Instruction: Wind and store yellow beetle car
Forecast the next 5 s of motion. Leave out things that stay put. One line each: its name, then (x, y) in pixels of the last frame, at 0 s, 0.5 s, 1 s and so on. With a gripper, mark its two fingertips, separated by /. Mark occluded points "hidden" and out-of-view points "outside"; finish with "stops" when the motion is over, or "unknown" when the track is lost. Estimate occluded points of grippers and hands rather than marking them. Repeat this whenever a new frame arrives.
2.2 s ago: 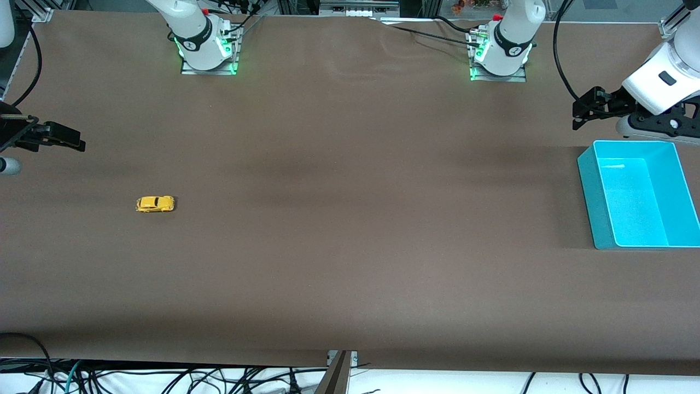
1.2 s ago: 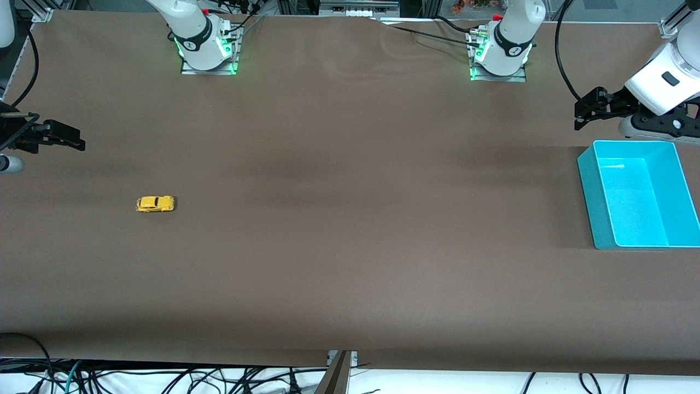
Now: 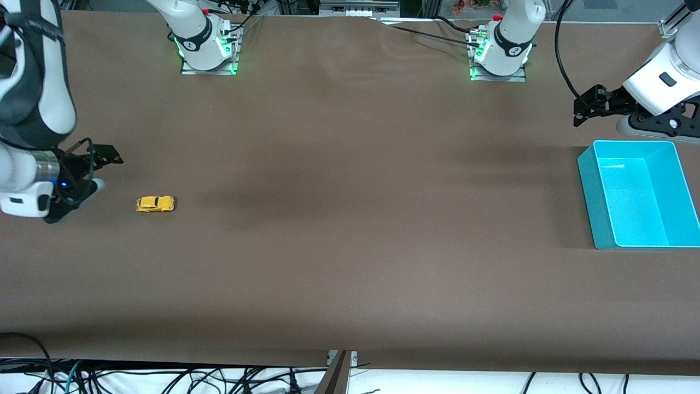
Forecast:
yellow beetle toy car: (155, 204) (155, 204) (155, 204) (155, 204) (155, 204) (153, 203) (130, 200) (118, 198) (121, 198) (198, 199) (274, 199)
robot's right gripper: (90, 183)/(118, 160) (117, 216)/(128, 184) (138, 226)/(141, 195) (150, 219)/(153, 191) (150, 216)/(153, 192) (151, 210)/(152, 197) (125, 207)/(127, 195) (101, 204)/(103, 192) (102, 213)/(106, 190) (96, 220)/(101, 192) (97, 220)/(102, 192)

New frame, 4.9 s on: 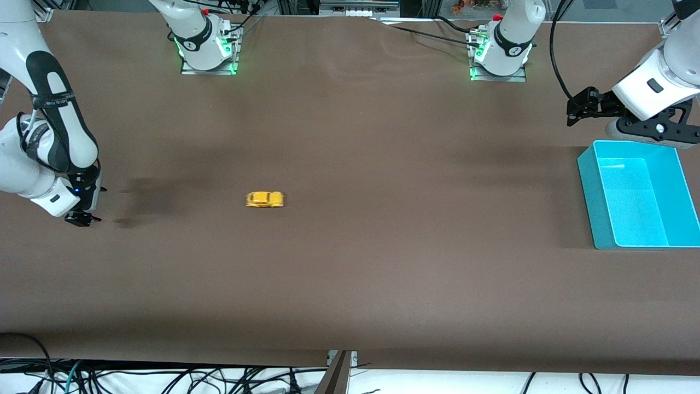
yellow beetle toy car: (265, 199) (312, 199) (330, 199) (330, 199) (330, 199) (330, 199) (330, 199) (328, 198) (327, 198) (325, 201) (356, 202)
robot's left gripper: (570, 122)/(616, 129) (570, 122)/(615, 129) (570, 122)/(614, 130) (511, 127)/(546, 148) (395, 145)/(412, 176) (341, 153)/(344, 183) (339, 167)/(340, 195) (333, 178)/(334, 203) (332, 185)/(334, 210) (327, 192)/(327, 205) (349, 197)/(351, 211)
robot's right gripper: (97, 220)/(102, 192) (99, 220)/(104, 193) (99, 223)/(104, 196) (95, 227)/(100, 198) (86, 234)/(91, 205) (78, 240)/(84, 210) stops

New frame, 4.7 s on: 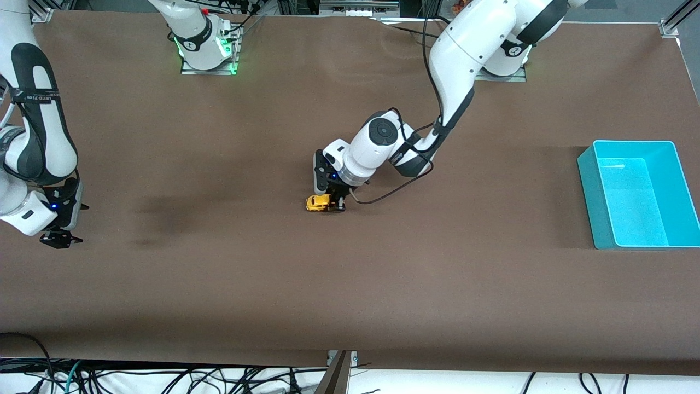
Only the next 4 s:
yellow beetle toy car: (324, 202) (377, 202) (478, 205) (582, 193) (604, 193) (623, 193) stops
robot's left gripper: (327, 196)/(327, 210) (379, 192)/(382, 208) (483, 195)/(486, 212) (595, 182)/(596, 200) (653, 172)/(657, 188) (622, 186)/(625, 200) (632, 180)/(639, 209) (662, 157)/(686, 187) (600, 160)/(638, 174)
robot's right gripper: (79, 241)/(84, 211) (82, 243)/(89, 212) (89, 245)/(103, 213) (89, 220)/(121, 197) (89, 175)/(128, 167) (60, 162)/(104, 157) (49, 149)/(95, 145) (55, 141)/(100, 140) (59, 141)/(102, 140)

